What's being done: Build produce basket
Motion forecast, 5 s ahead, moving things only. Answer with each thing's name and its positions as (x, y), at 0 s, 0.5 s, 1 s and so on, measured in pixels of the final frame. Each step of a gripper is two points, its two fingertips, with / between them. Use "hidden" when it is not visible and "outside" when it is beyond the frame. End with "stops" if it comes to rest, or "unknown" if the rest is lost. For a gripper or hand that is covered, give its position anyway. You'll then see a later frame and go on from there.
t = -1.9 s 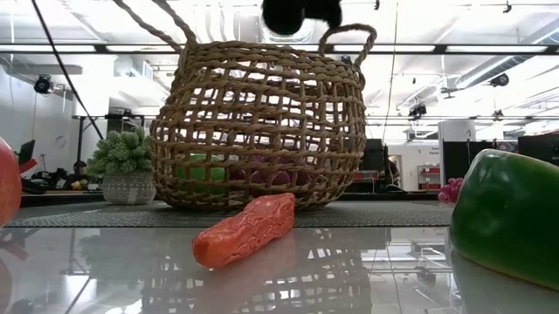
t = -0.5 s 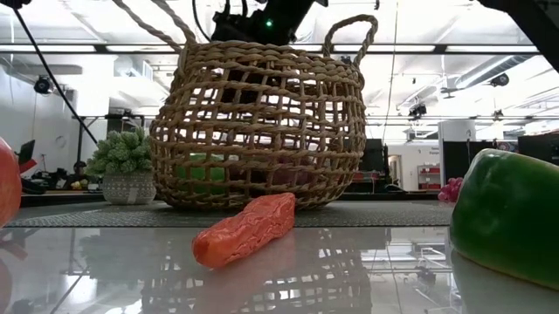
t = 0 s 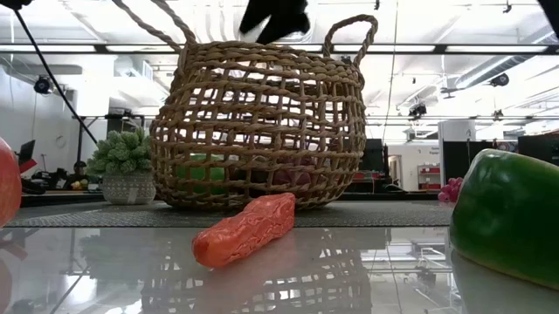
orange carrot: (245, 229) (245, 229) (245, 229) (245, 229) (245, 229) (239, 225) (266, 132) hidden (272, 31) (269, 82) (266, 147)
right gripper: (240, 33)/(258, 44) outside outside (265, 78)/(339, 83) (232, 197)/(305, 218) (248, 221)/(294, 236) (259, 221)/(281, 231) outside (275, 36)/(282, 38) (276, 59)/(287, 61) (278, 87)/(293, 89)

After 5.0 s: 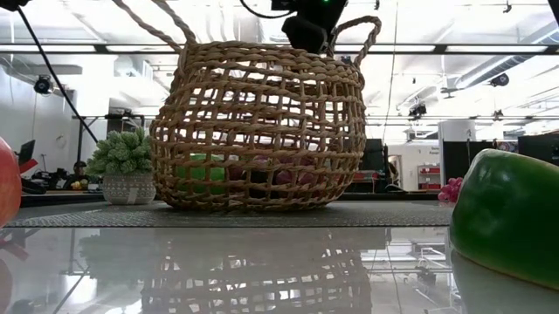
right gripper: (278, 87)/(293, 89) (281, 32)/(289, 33) (308, 29)/(319, 32) (362, 81)/(375, 79) (400, 123)/(418, 118) (432, 158)/(451, 153) (452, 181)/(468, 177) (455, 190)/(471, 184) (455, 195)/(469, 188) (448, 191)/(457, 186) (430, 175)/(439, 172)

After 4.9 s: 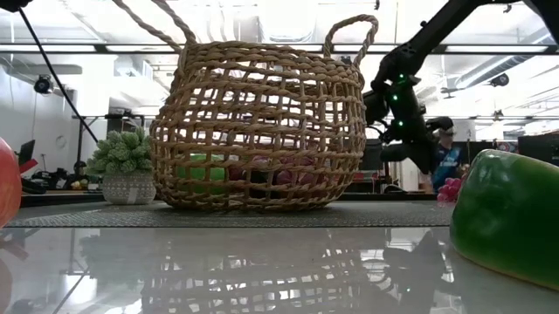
pink grape bunch: (456, 190) (456, 190) (454, 192) (451, 191) (432, 161) (395, 91) (337, 9) (284, 72) (253, 155) (249, 162) (249, 162)
right gripper: (427, 174)/(435, 171) (441, 181)/(453, 177) (455, 199)/(469, 191) (452, 197)/(460, 194) (428, 158)/(435, 155) (390, 82)/(397, 79) (354, 3)/(362, 1) (282, 2)/(292, 18) outside outside outside

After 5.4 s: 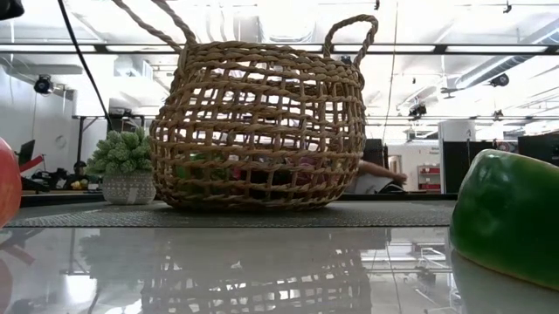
red apple: (3, 183) (7, 181) (110, 126) (214, 70) (268, 76) (257, 129) (262, 155) stops
left gripper: outside outside outside outside (264, 62)/(263, 74) (239, 100)/(254, 108) (242, 52)/(255, 66) (259, 0)/(266, 7) outside outside outside
right gripper: outside outside outside outside outside outside outside outside outside (452, 126)/(535, 105) (443, 198)/(544, 206)

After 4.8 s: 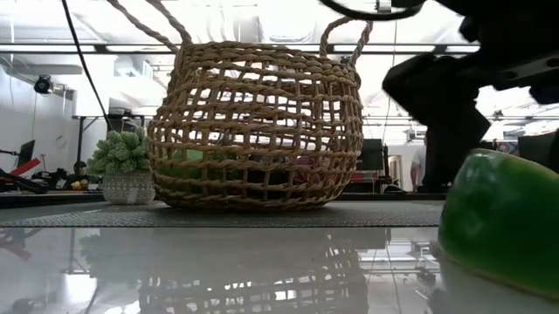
watermelon slice: (512, 223) (513, 231) (493, 86) hidden (281, 1) (269, 66) (272, 97) (270, 104) (266, 101) stops
right gripper: (433, 193)/(550, 201) (458, 207)/(535, 215) (394, 59)/(470, 54) outside outside (270, 84)/(283, 76) (262, 98)/(277, 92) (253, 103)/(268, 99) stops

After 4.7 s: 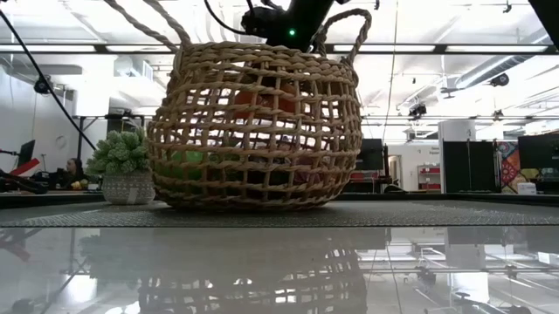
right gripper: (252, 99)/(267, 95) (252, 99)/(268, 96) (252, 99)/(269, 96) (250, 84)/(273, 84) (259, 72)/(281, 72) outside outside outside outside outside outside

